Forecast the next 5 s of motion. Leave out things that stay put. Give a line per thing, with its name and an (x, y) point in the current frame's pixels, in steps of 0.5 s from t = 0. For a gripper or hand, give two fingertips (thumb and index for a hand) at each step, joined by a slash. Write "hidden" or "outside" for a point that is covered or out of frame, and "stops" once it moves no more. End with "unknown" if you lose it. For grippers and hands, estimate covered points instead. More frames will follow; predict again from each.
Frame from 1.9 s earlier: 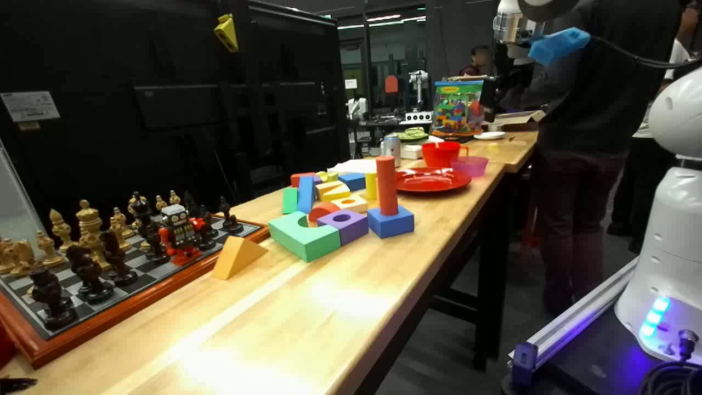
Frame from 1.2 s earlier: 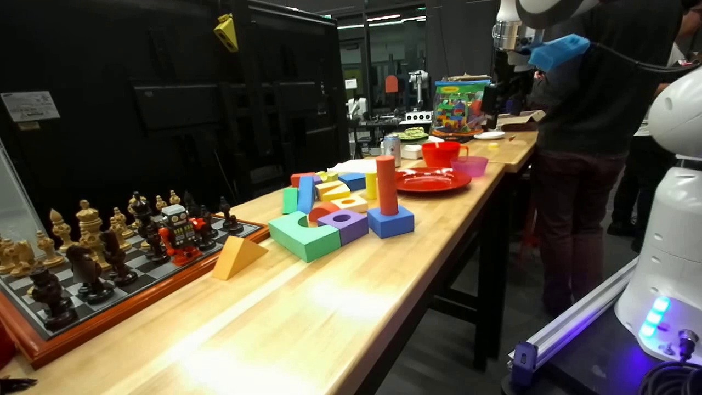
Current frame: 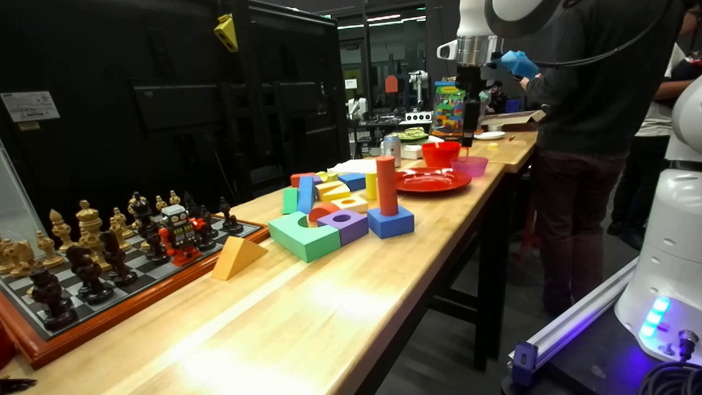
gripper: (465, 133)/(466, 147) (437, 144)/(447, 158) (422, 151)/(436, 163) (422, 150)/(435, 162) (418, 150)/(435, 163) (407, 155)/(433, 167) (391, 158)/(424, 167) (376, 159)/(411, 166) (374, 170)/(408, 174) (376, 177)/(410, 180) (376, 182)/(410, 183)

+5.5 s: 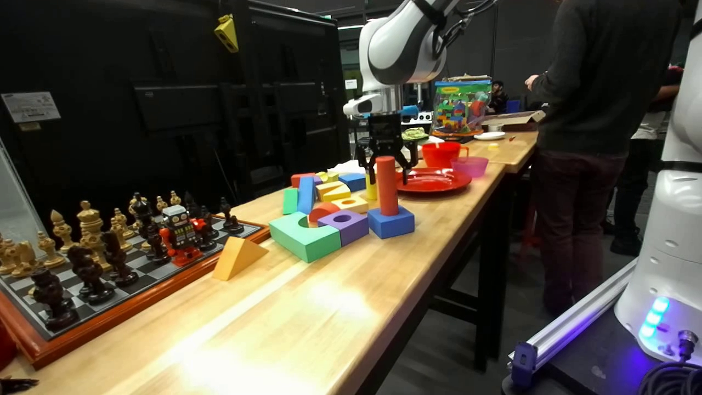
tan cylinder block: hidden hidden hidden (376, 182) (361, 172) (347, 167) (341, 173) (341, 178) (343, 183) stops
human hand: (532, 77)/(525, 81) (495, 106)/(490, 109) (481, 106)/(475, 108) (503, 70)/(496, 71) (486, 101)/(480, 103) (444, 132)/(436, 131) (441, 134)/(432, 133) (480, 99)/(471, 101) outside outside (645, 74)/(652, 76)
gripper: (374, 184)/(404, 185) (378, 186)/(392, 186) (375, 186)/(390, 186) (369, 175)/(384, 176) (354, 167)/(370, 167) (340, 160)/(355, 161) (332, 167)/(347, 168) (334, 171)/(347, 173) (334, 172)/(347, 175) (338, 180)/(350, 184) (339, 179)/(351, 183)

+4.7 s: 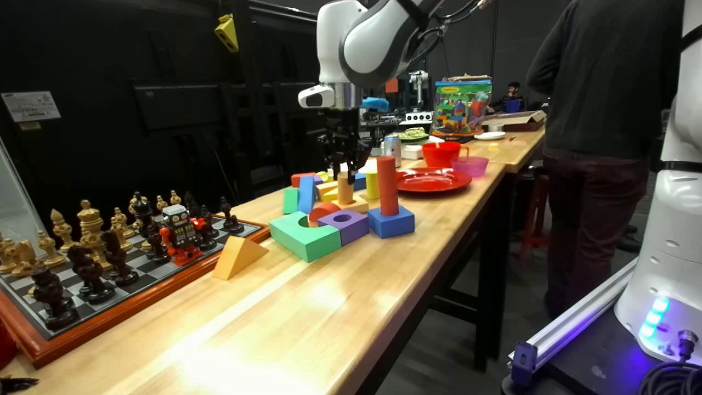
human hand: outside (645, 74)/(652, 76) (651, 65)/(663, 64) (645, 60)/(656, 60) (639, 62)/(648, 63) stops

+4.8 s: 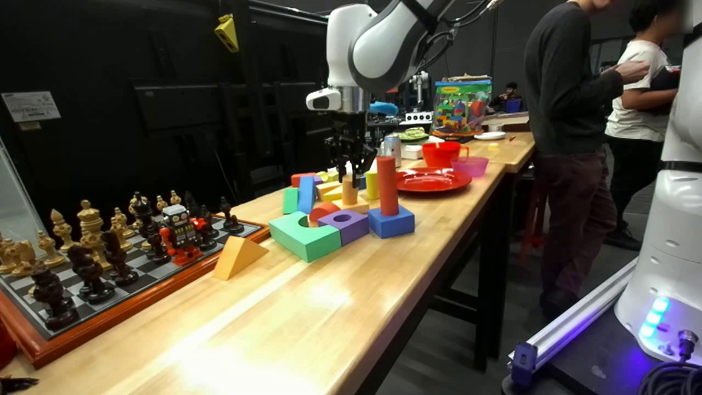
gripper: (343, 183)/(355, 187) (343, 183)/(354, 187) (342, 183)/(353, 186) (341, 182)/(353, 184) (341, 182)/(353, 183) (336, 180)/(357, 184) (331, 173)/(357, 177) (339, 161)/(365, 166) (360, 150)/(384, 159) (385, 147)/(404, 160) (392, 143)/(404, 156)

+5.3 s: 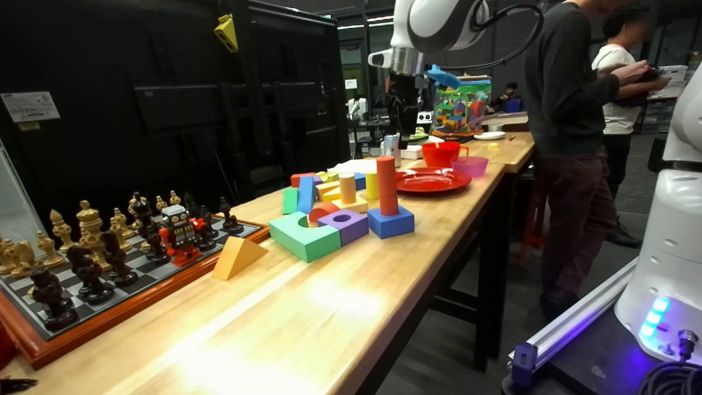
gripper: (392, 136)/(401, 150) (383, 129)/(392, 143) (381, 130)/(389, 144) (364, 135)/(372, 146) (369, 142)/(377, 148) (367, 145)/(376, 151) (365, 153)/(375, 162) (364, 157)/(376, 168) (360, 165)/(372, 175) (363, 170)/(376, 180) (370, 174)/(382, 184)

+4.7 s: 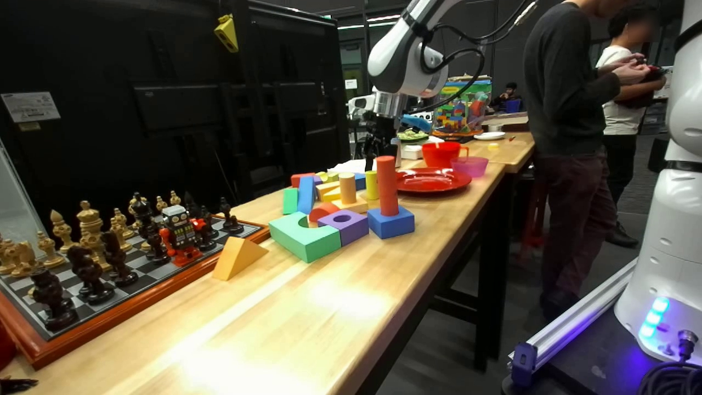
yellow cylinder block: (373, 185) (373, 185) (374, 185) (372, 181) (366, 171) (358, 158) (348, 148) (334, 158) (331, 173) (340, 183) (347, 193)
gripper: (368, 173)/(380, 183) (370, 176)/(381, 185) (372, 180)/(377, 185) (370, 179)/(376, 184) (367, 163)/(373, 168) (355, 146)/(363, 154) (342, 140)/(351, 149) (329, 150)/(340, 159) (321, 165)/(334, 174) (334, 176)/(348, 182) (340, 187)/(354, 191)

